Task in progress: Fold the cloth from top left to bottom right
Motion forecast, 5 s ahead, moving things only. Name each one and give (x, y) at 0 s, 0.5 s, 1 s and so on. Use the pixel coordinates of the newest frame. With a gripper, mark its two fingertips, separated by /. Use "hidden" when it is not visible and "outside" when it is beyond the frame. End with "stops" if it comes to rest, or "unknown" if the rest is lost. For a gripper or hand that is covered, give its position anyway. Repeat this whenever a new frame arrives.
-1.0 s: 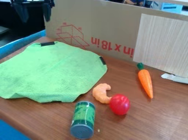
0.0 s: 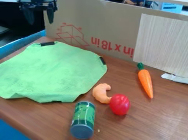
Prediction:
black robot gripper: (31, 24)/(51, 23) (20, 21)/(38, 22) (16, 18)/(30, 20) (17, 21)/(28, 24) (22, 30)/(31, 34) (29, 38)/(37, 43) (33, 37)/(42, 42) (38, 36)/(47, 41) (42, 38)/(51, 44) (45, 42)/(53, 47) (47, 43)/(52, 46)

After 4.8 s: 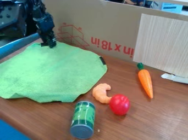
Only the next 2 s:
green cloth: (49, 72) (49, 71) (48, 68) (49, 71) (49, 73)
black robot gripper: (46, 43)/(53, 48) (49, 43)/(52, 45) (47, 34)/(49, 36) (44, 42)/(46, 44) (42, 47)/(44, 48)

